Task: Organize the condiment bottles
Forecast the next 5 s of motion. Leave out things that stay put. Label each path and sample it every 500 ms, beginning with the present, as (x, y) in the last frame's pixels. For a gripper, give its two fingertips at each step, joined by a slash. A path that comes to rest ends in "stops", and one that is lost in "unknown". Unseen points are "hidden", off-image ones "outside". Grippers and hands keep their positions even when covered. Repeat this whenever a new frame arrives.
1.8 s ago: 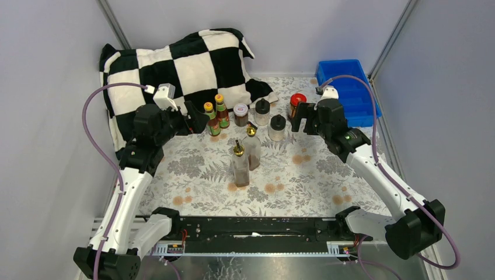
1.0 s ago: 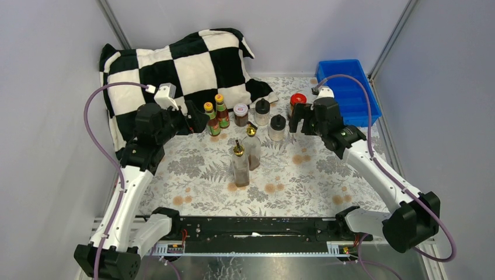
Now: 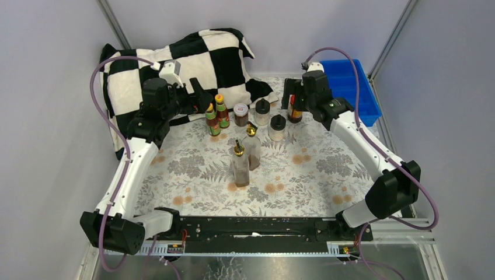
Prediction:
blue divided tray: (348, 93) (348, 93) (348, 93) (348, 93) (349, 94) (353, 103) (347, 119) (340, 136) (337, 154) (328, 152) (318, 150)
robot's left gripper: (192, 98)/(213, 96) (193, 91)/(214, 88) (193, 92)/(214, 89) (194, 92)/(214, 90) (194, 93)/(215, 90) (195, 94)/(215, 92) (195, 96)/(215, 94) (193, 101)/(213, 99) (192, 107)/(212, 105) (193, 110)/(213, 108) (193, 111)/(213, 109)
robot's right gripper: (282, 101)/(305, 102) (305, 80)/(327, 85) (324, 87)/(343, 93) (327, 88)/(344, 92) (323, 99)/(335, 101) (331, 106)/(333, 106) (337, 118)/(339, 119) (316, 143)/(318, 143) (312, 161)/(314, 161) (301, 167)/(303, 167) (288, 162)/(291, 161)

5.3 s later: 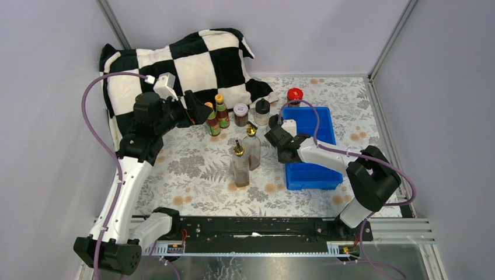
robot's right gripper: (287, 159)/(289, 159) (281, 157)/(297, 156) (294, 103)/(316, 105) (289, 97)/(311, 95) (285, 94)/(306, 92) (285, 93)/(301, 91) (285, 92)/(301, 91) (286, 92)/(302, 91) (291, 88)/(304, 87) (289, 78)/(309, 76) (286, 86)/(306, 85)

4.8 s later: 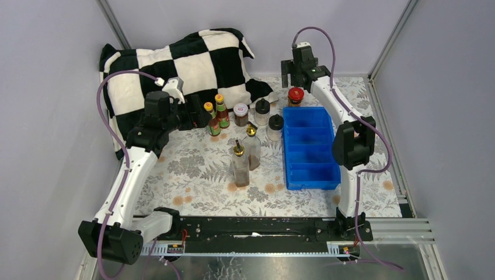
red-lidded sauce jar: (295, 99) (295, 99) (295, 99) (296, 100) (298, 96) (307, 95) (318, 110) (320, 114) (317, 114) stops
robot's right gripper: (287, 82)/(307, 80) (286, 95)/(306, 93) (288, 93)/(303, 92) (288, 93)/(303, 91) (293, 87)/(309, 85) (301, 80)/(319, 79) (312, 95)/(331, 94) (315, 102)/(333, 102) (311, 104)/(327, 104) stops

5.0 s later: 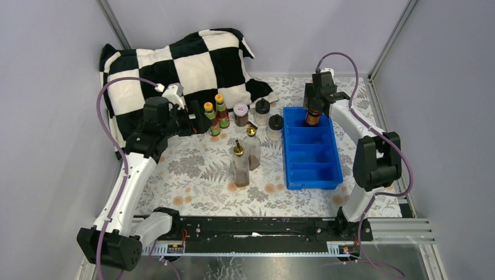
robot's left gripper: (193, 124)/(213, 122) (192, 122)/(213, 120) (192, 120)/(213, 116) (189, 116)/(210, 112) (177, 120)/(197, 113) (179, 120)/(198, 113) (181, 121)/(200, 114) stops
robot's right gripper: (308, 105)/(325, 106) (305, 108)/(325, 110) (310, 95)/(331, 97) (273, 75)/(293, 71) (249, 89)/(264, 81) (238, 111)/(249, 99) (237, 116)/(247, 104) (234, 115)/(245, 103) stops

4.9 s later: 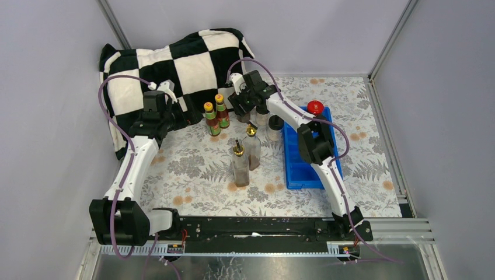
white-lidded brown jar: (243, 111) (240, 103) (241, 92) (262, 80) (285, 84) (291, 104) (295, 112) (295, 115) stops
robot's right gripper: (235, 112)/(244, 103) (232, 103)/(241, 94) (233, 92)/(244, 83) (254, 77)/(267, 69) (278, 80)/(293, 74) (283, 102)/(297, 97) (288, 108)/(302, 104) (288, 111)/(303, 108) (287, 111)/(301, 108) (288, 113)/(303, 111) (286, 108)/(304, 106)

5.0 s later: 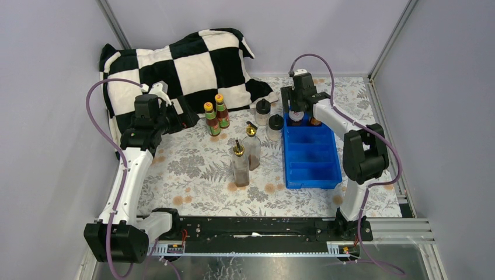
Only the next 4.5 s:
robot's right gripper: (286, 107)/(303, 105) (285, 97)/(305, 94) (283, 97)/(304, 94) (278, 99)/(299, 95) (268, 102)/(288, 95) (264, 103)/(284, 95) (263, 102)/(283, 94) (252, 107)/(270, 98) (253, 109)/(270, 101) (257, 108)/(270, 103)

